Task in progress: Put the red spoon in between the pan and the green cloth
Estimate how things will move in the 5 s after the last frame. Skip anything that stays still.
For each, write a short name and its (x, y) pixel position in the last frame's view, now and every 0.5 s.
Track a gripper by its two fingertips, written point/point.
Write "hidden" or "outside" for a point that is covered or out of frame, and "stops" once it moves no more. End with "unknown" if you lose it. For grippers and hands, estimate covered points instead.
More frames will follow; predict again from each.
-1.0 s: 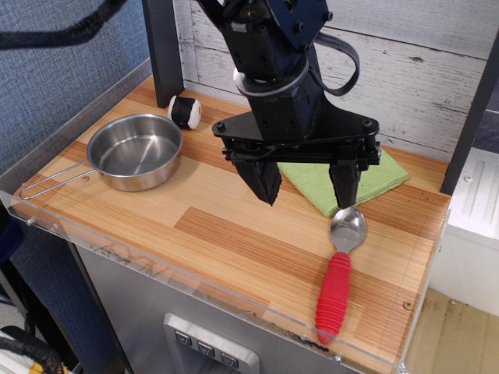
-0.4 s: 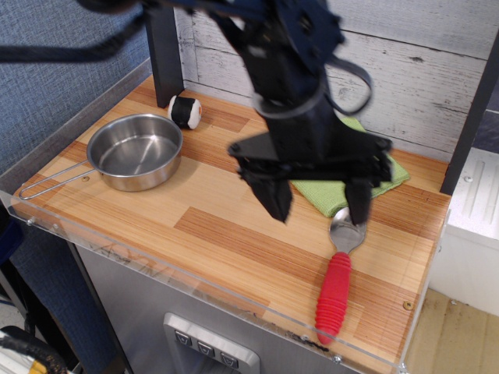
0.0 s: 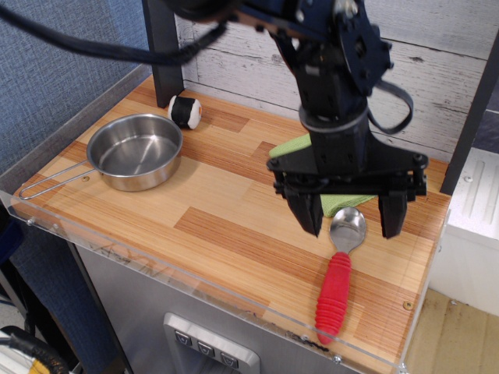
red-handled spoon: (338, 274) (338, 274) (338, 274) (339, 272) (339, 268) (338, 254) (332, 199) (278, 126) (235, 118) (235, 129) (248, 150)
black robot gripper: (316, 236)/(390, 238) (315, 269)/(386, 274) (304, 295)/(373, 303) (304, 303)/(364, 311) (312, 299)/(359, 306) (317, 285)/(354, 290) (311, 232)/(352, 235) (260, 161)/(299, 159) (223, 151)/(257, 146) (224, 160)/(256, 155) (238, 176)/(268, 171)

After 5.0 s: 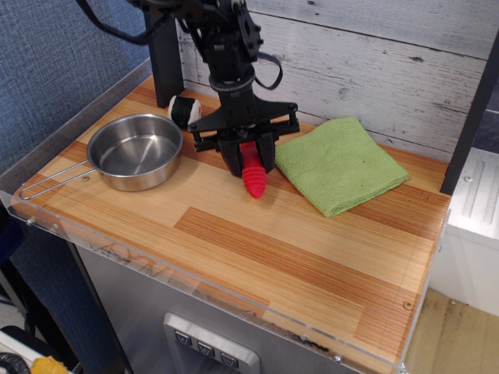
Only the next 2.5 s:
red-handled spoon: (248, 150) (253, 160) stops
black robot gripper: (238, 176)/(268, 171) (241, 185)/(274, 179) (233, 185)/(281, 177) (235, 170)/(288, 160) (241, 129)/(302, 114) (236, 90)/(303, 70)

